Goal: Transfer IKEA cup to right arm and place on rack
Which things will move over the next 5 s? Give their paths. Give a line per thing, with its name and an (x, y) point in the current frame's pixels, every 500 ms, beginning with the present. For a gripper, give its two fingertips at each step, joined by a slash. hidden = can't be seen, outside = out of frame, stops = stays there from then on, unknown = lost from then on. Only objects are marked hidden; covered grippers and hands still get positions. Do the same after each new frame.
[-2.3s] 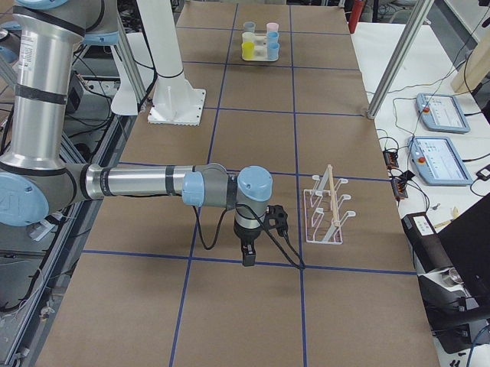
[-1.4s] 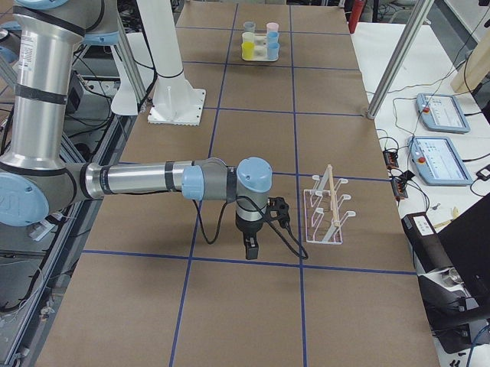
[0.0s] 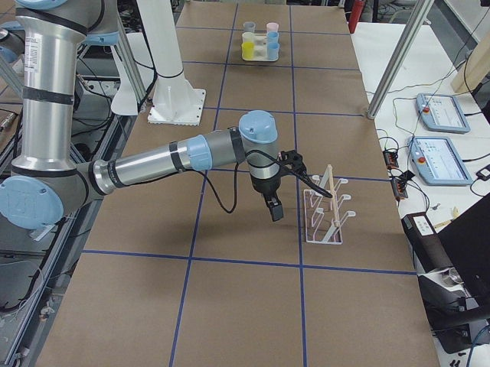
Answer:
pink cup: (273, 30) (273, 30) (273, 30) (273, 30) (273, 30) (274, 28) (275, 26) (277, 23) (283, 11) (284, 4) (273, 15)
robot's left gripper: outside outside (289, 7)/(281, 14) (285, 17)/(277, 24) (283, 21)/(276, 27) (280, 26)/(277, 28) (278, 27)/(278, 28) (282, 20)/(281, 20) outside outside (269, 15)/(269, 15)
robot's right gripper: (267, 193)/(277, 215) (268, 175)/(280, 195) (263, 158)/(273, 178) (263, 156)/(272, 176) (263, 156)/(273, 176) (264, 155)/(274, 175) (264, 154)/(274, 174) (267, 150)/(278, 169) (277, 135)/(293, 151) (281, 116)/(299, 129) (273, 94)/(291, 103)

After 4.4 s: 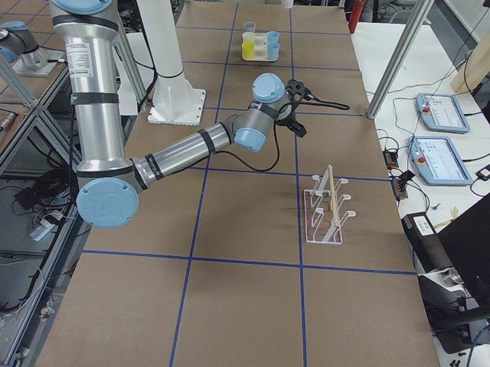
pink cup: (287, 2) (276, 12) (265, 23) (259, 32) (258, 41) (258, 48) stops
robot's left gripper: outside (275, 10)/(275, 10) (262, 22)/(262, 22) (261, 34)/(261, 34) (261, 42)/(261, 42) (258, 48)/(258, 48) stops
robot's right gripper: (282, 120)/(299, 133) (276, 98)/(294, 109) (264, 84)/(281, 91) (250, 70)/(267, 76) (243, 64)/(260, 70) (243, 61)/(259, 67) stops

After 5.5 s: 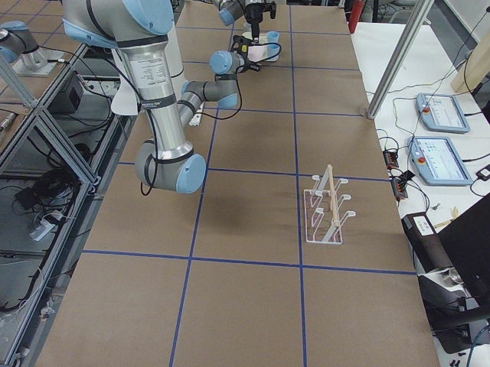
pink cup: (256, 50) (263, 57) (279, 75) (299, 102) (305, 135) (311, 168) (314, 183) (315, 185) (317, 186) stops
robot's left gripper: (258, 52)/(258, 49) (260, 47)/(259, 40) (268, 40)/(265, 36) (273, 33)/(268, 32) stops
robot's right gripper: (247, 62)/(259, 66) (250, 65)/(262, 69) (270, 84)/(282, 88) (292, 114)/(305, 115) (303, 157)/(320, 154) (307, 188)/(325, 182) (308, 193)/(325, 186) (309, 194)/(326, 187) (312, 195)/(329, 188) (314, 197)/(331, 190) (315, 198)/(331, 191)

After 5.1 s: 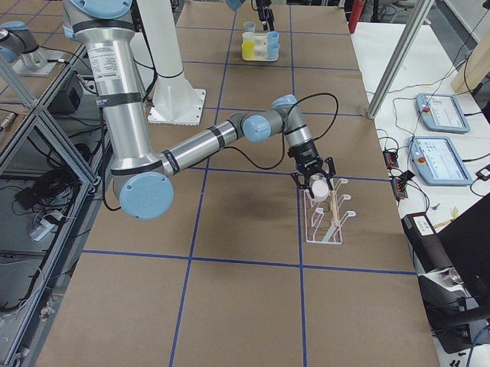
pink cup: (319, 189) (319, 193) (319, 196) (319, 200) stops
robot's left gripper: (273, 32)/(267, 31) (273, 32)/(267, 31) (273, 32)/(267, 31) (273, 31)/(267, 31) (278, 24)/(272, 28) (284, 24)/(278, 32) (283, 26)/(277, 34) (281, 27)/(276, 34) (280, 31)/(277, 35) (278, 33)/(275, 36) (276, 35)/(276, 35)
robot's right gripper: (316, 198)/(332, 191) (318, 199)/(335, 192) (314, 199)/(337, 189) (313, 185)/(336, 174) (300, 164)/(324, 157) (284, 139)/(304, 142) (279, 130)/(298, 136) stops

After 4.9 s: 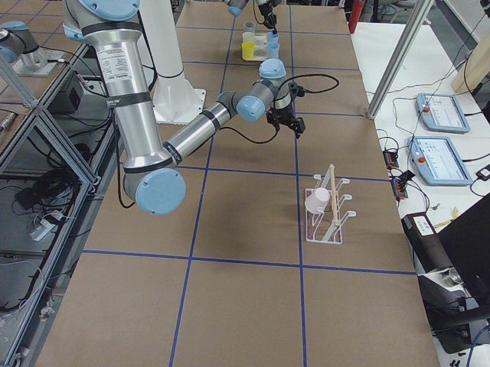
light blue cup: (273, 39) (275, 29) (277, 19) (275, 15) (267, 21) (265, 34) (264, 49) (262, 61) (261, 61) stops
robot's left gripper: (276, 35)/(276, 35) (277, 30)/(277, 30) (282, 14)/(282, 14) (281, 5)/(281, 5) (271, 18)/(271, 18) (265, 37)/(265, 37) (266, 56)/(267, 56) (266, 59)/(266, 59) (265, 58)/(265, 58) (262, 60)/(262, 59) (260, 62)/(260, 62)
robot's right gripper: (279, 131)/(298, 137) (279, 130)/(297, 136) (276, 126)/(294, 132) (270, 114)/(287, 120) (262, 97)/(278, 103) (252, 82)/(268, 88) (248, 74)/(264, 80) (247, 71)/(263, 76) stops

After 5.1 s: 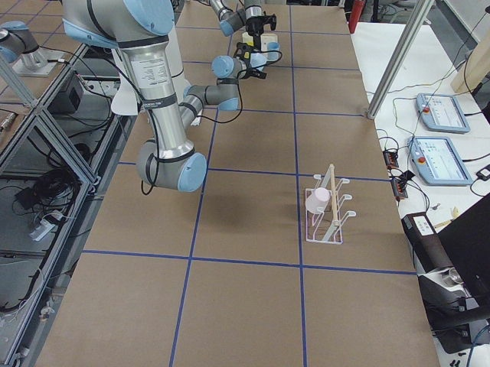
light blue cup: (258, 60) (258, 60) (264, 64) (274, 72) (290, 92) (310, 120) (328, 147) (339, 162) (350, 177) (357, 189) (355, 190)
robot's left gripper: (260, 62)/(260, 62) (260, 61)/(260, 61) (260, 60)/(260, 57) (269, 52)/(267, 47) (274, 47)/(270, 44) stops
robot's right gripper: (248, 69)/(264, 74) (250, 69)/(262, 73) (251, 69)/(262, 73) (261, 75)/(272, 79) (287, 97)/(299, 100) (305, 125)/(319, 124) (323, 157)/(341, 151) (342, 178)/(361, 169) (350, 190)/(368, 181) (353, 198)/(371, 189) (350, 200)/(367, 191)

